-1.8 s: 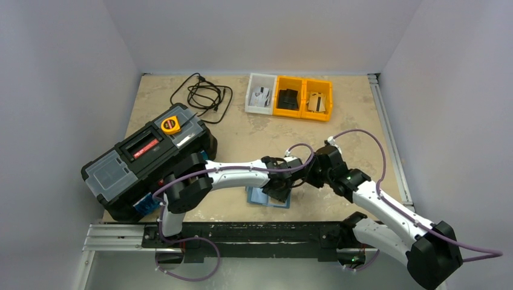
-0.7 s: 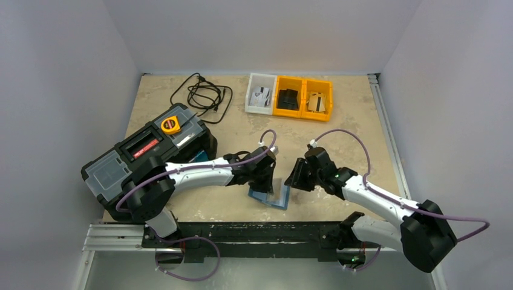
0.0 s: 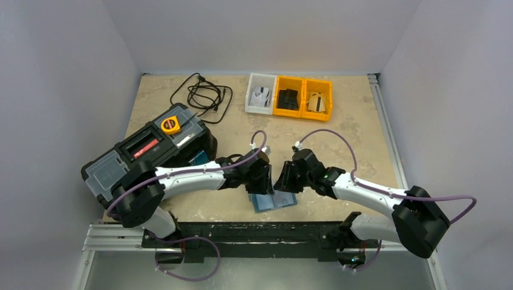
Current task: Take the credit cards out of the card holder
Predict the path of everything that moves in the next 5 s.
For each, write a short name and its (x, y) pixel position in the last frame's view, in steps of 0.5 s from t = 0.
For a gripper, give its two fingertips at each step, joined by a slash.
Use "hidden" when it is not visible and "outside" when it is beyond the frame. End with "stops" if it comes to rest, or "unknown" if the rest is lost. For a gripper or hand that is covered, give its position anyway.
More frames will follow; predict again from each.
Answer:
gold credit card: hidden hidden hidden (266, 200) (268, 198) (270, 196) (270, 195) (272, 193) (276, 191) (279, 169) (296, 125)
robot's left gripper: (266, 193)/(272, 193) (254, 190)/(257, 190) (258, 197)/(259, 197) (258, 197)/(259, 197) (258, 197)/(259, 197) (258, 197)/(258, 197) (258, 196)/(258, 196) (257, 196)/(258, 196) (254, 195)/(255, 195) (241, 175)/(263, 176) (221, 172)/(245, 174)
robot's right gripper: (274, 188)/(278, 188) (263, 191)/(267, 192) (265, 190)/(271, 191) (267, 192)/(272, 193) (269, 193)/(271, 193) (273, 189)/(274, 189) (271, 190)/(274, 191) (275, 188)/(276, 188) (281, 185)/(281, 186) (281, 170)/(281, 171) (307, 110)/(308, 111)

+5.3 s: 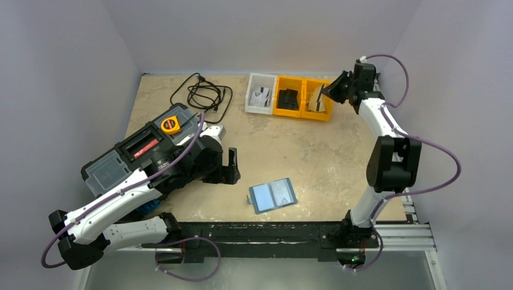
robot's left gripper: (215, 174)/(239, 176) (215, 174)/(239, 176) (223, 174)/(247, 177) (245, 178)/(266, 183) (275, 187)/(290, 195) (279, 191)/(289, 197) (281, 193)/(281, 194) (273, 194)/(274, 194) (272, 196)/(273, 196) (263, 193)/(270, 194) (247, 192)/(254, 193)
robot's right gripper: (323, 91)/(323, 92) (324, 88)/(325, 88) (320, 93)/(326, 98) (325, 95)/(335, 103) (319, 139)/(328, 145) (319, 144)/(327, 150) (313, 155)/(320, 160) (292, 177)/(296, 179) (277, 190)/(279, 190) (272, 192)/(274, 193) (259, 200)/(261, 200)

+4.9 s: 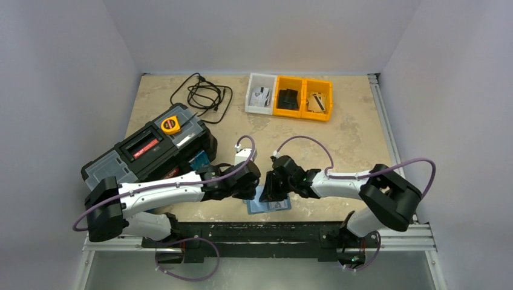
silver credit card: (277, 199) (277, 199) (277, 198) (279, 197) (279, 196) (278, 196) (275, 195) (274, 195) (274, 195) (270, 195) (263, 199)
robot's left gripper: (247, 191)/(255, 192) (255, 195)/(260, 195) (266, 201)/(270, 200) (269, 201)/(273, 200) (271, 201)/(274, 200) (271, 201)/(272, 201) (269, 203)/(270, 202) (269, 203)/(270, 203) (268, 203)/(269, 203) (263, 203)/(264, 203) (257, 206)/(258, 206)
robot's right gripper: (260, 199)/(262, 200) (261, 193)/(265, 193) (276, 192)/(281, 193) (282, 194)/(287, 195) (283, 195)/(285, 195) (283, 195)/(285, 195) (280, 195)/(282, 195) (280, 195)/(282, 195) (282, 194)/(283, 194) (283, 193)/(283, 193) (286, 191)/(287, 192)

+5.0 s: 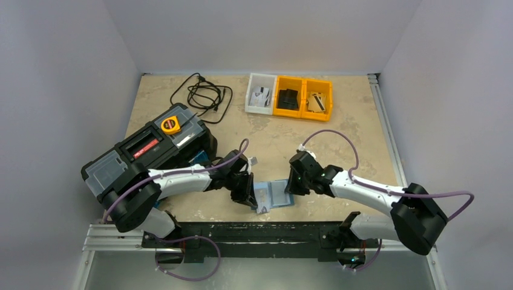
silver credit card: (262, 199) (261, 190) (263, 176) (265, 161) (268, 147) (264, 121) (261, 98) stops
robot's left gripper: (257, 206)/(257, 206) (257, 196)/(257, 196) (258, 176)/(258, 176) (261, 173)/(261, 173) (248, 175)/(261, 172) (227, 178)/(244, 176) (218, 184)/(236, 182) (217, 185)/(235, 183) (232, 185)/(252, 188) (262, 186)/(280, 192) (274, 194)/(284, 199)
robot's right gripper: (285, 190)/(288, 191) (268, 169)/(283, 171) (266, 162)/(274, 162) (265, 165)/(266, 164) (267, 149)/(267, 149) (262, 96)/(263, 96) (259, 91)/(259, 92) (256, 89)/(261, 92) (273, 102)/(280, 106) (299, 157)/(307, 161) (310, 175)/(317, 179)

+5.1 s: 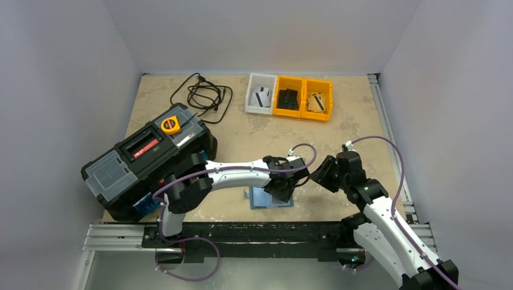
robot's left gripper: (275, 195)/(284, 199) (278, 195)/(281, 197) (276, 196)/(276, 197) (273, 193)/(274, 193) (271, 193)/(276, 195) (250, 186)/(259, 188) (249, 190)/(258, 191) (265, 191)/(270, 191) (268, 193)/(272, 193) stops
robot's right gripper: (310, 176)/(317, 180) (309, 177)/(317, 181) (304, 179)/(311, 183) (289, 188)/(295, 189) (280, 191)/(284, 192) (266, 192)/(270, 192) (263, 193)/(266, 194) (276, 185)/(283, 186) (283, 190)/(288, 191) stops

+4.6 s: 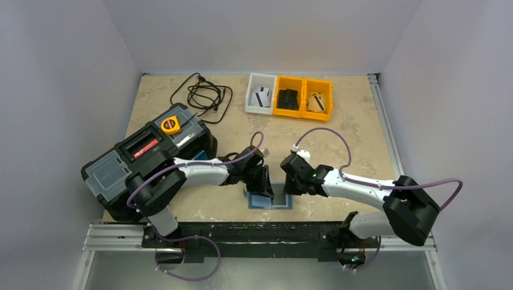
robot's left gripper: (270, 195)/(273, 195) (269, 196)/(271, 196) (268, 198)/(271, 197) (269, 198)/(270, 198) (268, 197)/(269, 197) (267, 200)/(268, 200) (267, 200)/(268, 200) (263, 200)/(263, 200) (265, 199)/(267, 198) stops

